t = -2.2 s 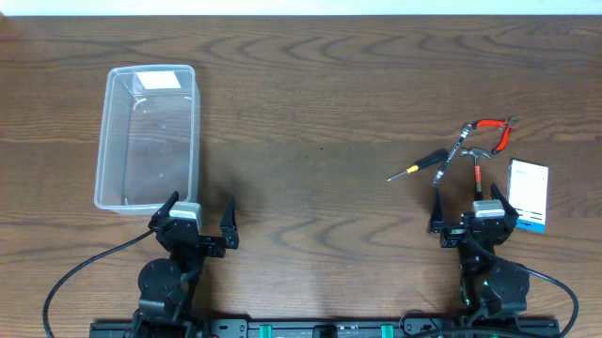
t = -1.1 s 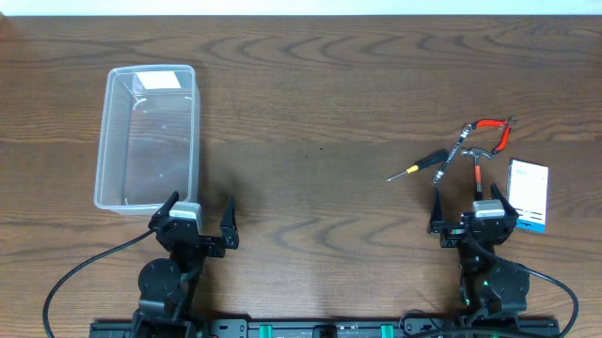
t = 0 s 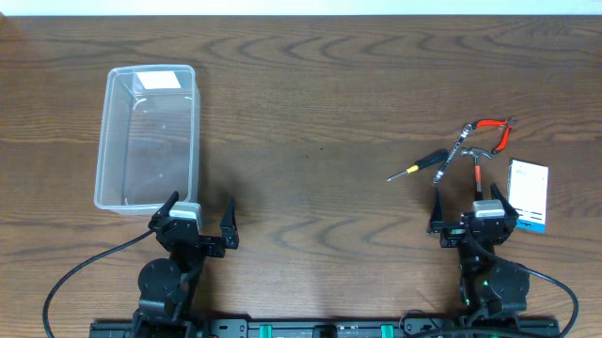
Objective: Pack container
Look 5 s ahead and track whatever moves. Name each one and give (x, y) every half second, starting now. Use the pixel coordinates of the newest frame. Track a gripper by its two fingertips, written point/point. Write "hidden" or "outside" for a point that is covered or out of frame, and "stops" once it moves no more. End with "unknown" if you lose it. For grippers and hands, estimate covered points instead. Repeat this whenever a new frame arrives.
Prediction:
robot's left gripper: (182, 194)/(231, 199) (182, 194)/(231, 199) (182, 194)/(231, 199) (182, 194)/(231, 199) (182, 194)/(231, 199) (182, 194)/(231, 199) (182, 194)/(231, 199) (181, 193)/(230, 199) (182, 194)/(230, 199) (177, 166)/(228, 170) (171, 159)/(226, 161)
robot's right gripper: (436, 189)/(490, 185) (436, 189)/(490, 185) (436, 189)/(490, 185) (436, 189)/(490, 185) (436, 189)/(490, 185) (436, 189)/(490, 185) (436, 189)/(490, 185) (435, 189)/(488, 186) (430, 189)/(478, 188) (428, 169)/(479, 164) (420, 161)/(469, 155)

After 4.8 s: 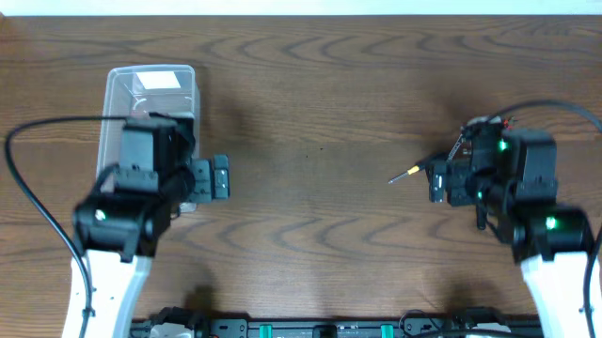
clear plastic bin: (149, 139) (149, 139) (149, 139) (149, 139) (149, 139) (150, 139) (198, 156) (223, 163) (223, 163) (223, 163) (231, 171)
robot's left gripper: (169, 163)/(223, 165) (174, 163)/(229, 165) (167, 161)/(221, 154) (144, 136)/(192, 119) (165, 146)/(205, 128) (197, 150)/(235, 137) (250, 168)/(289, 169) (231, 158)/(274, 161) (133, 125)/(154, 112) (147, 109)/(148, 108) (189, 102)/(190, 102)
robot's right gripper: (426, 166)/(477, 161) (417, 156)/(466, 150) (417, 158)/(465, 152) (416, 163)/(465, 157) (416, 172)/(465, 166) (416, 173)/(465, 167) (416, 173)/(465, 167) (417, 175)/(466, 169) (418, 176)/(467, 170) (419, 185)/(467, 180) (419, 187)/(467, 182)

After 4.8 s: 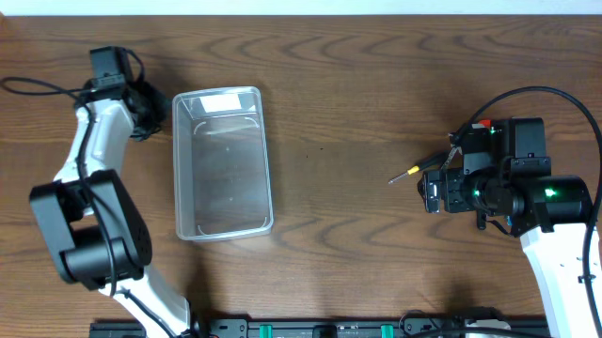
clear plastic bin: (223, 163) (243, 184) (262, 204) (282, 224) (282, 224) (282, 224) (272, 199) (269, 179) (273, 167) stops
robot's left gripper: (162, 113)/(162, 112) (245, 106)/(245, 106) (306, 156)/(307, 156) (209, 119)/(211, 119) (210, 196)/(211, 196) (234, 202)/(235, 202) (246, 181)/(247, 181) (278, 141)/(279, 141) (312, 139)/(313, 139) (307, 127)/(307, 127) (192, 105)/(193, 105)
robot's right gripper: (419, 187)/(467, 182) (419, 187)/(467, 182) (419, 183)/(467, 178) (419, 184)/(467, 179) (419, 182)/(467, 176) (419, 182)/(467, 177) (419, 184)/(467, 179) (419, 184)/(467, 179) (419, 184)/(467, 179) (416, 185)/(463, 179) (376, 171)/(376, 171)

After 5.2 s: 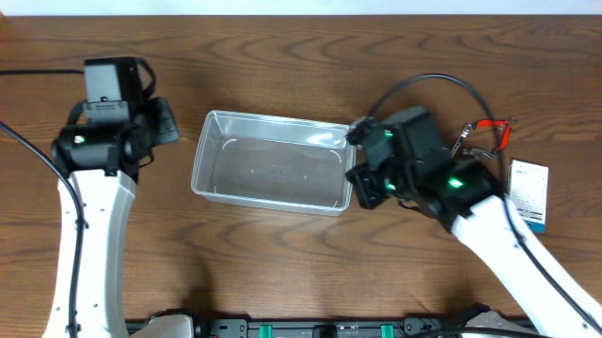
clear plastic bin: (275, 162) (280, 164) (293, 166) (295, 166) (295, 166) (295, 166) (297, 161) (300, 151) (300, 151) (303, 150) (304, 148)
robot's left gripper: (149, 122)/(151, 121) (161, 142)/(162, 141) (162, 142)/(163, 142) (163, 148)/(164, 148) (163, 148)/(164, 147) (163, 148)/(164, 147) (163, 148)/(164, 147) (166, 147)/(167, 147) (215, 135)/(216, 135) (226, 144)/(227, 144) (231, 129)/(232, 129)
robot's right gripper: (346, 176)/(346, 176) (339, 191)/(339, 191) (362, 172)/(362, 172) (338, 191)/(338, 191) (300, 224)/(300, 224) (296, 227)/(296, 227) (311, 201)/(311, 201) (307, 208)/(307, 208) (328, 155)/(328, 155) (423, 124)/(423, 124) (442, 132)/(442, 132)

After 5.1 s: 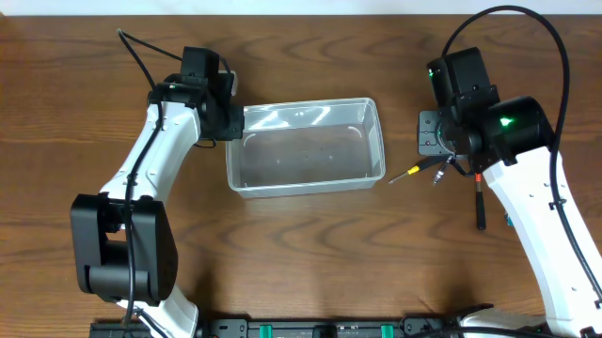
white and blue box: (528, 195) (528, 195) (528, 195) (528, 195) (528, 195) (528, 195) (526, 197) (524, 199) (523, 186) (494, 123) (367, 103)
robot's left gripper: (231, 127)/(232, 127) (205, 112)/(244, 116) (157, 156)/(210, 149) (157, 165)/(210, 155) (157, 162)/(210, 153) (157, 161)/(210, 152) (157, 161)/(210, 152) (157, 161)/(210, 152) (157, 161)/(210, 152) (125, 165)/(179, 150) (110, 170)/(164, 150)
robot's right gripper: (442, 132)/(442, 132) (437, 131)/(445, 131) (508, 137)/(553, 167) (546, 168)/(597, 194) (520, 183)/(566, 204) (504, 189)/(547, 208) (504, 187)/(542, 204) (507, 188)/(539, 203) (507, 191)/(538, 208) (481, 98)/(520, 99) (324, 106)/(347, 75)

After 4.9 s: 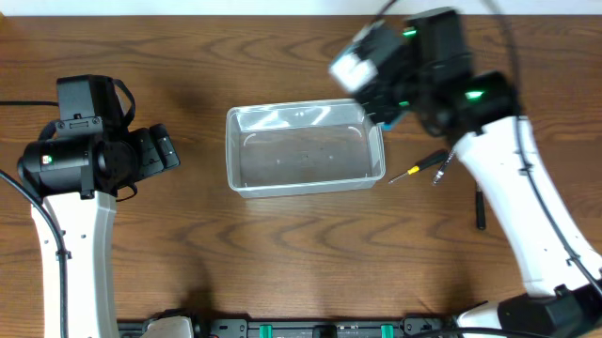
white and blue box: (378, 95) (323, 136) (304, 156) (308, 160) stops
robot's right gripper: (349, 97)/(377, 69) (288, 149)/(302, 120) (293, 164)/(306, 137) (296, 171)/(309, 146) (297, 139)/(321, 100) (445, 108)/(502, 109) (460, 152)/(508, 159) (453, 159)/(497, 162) (465, 165)/(506, 172) (463, 169)/(495, 174) (474, 170)/(483, 172)

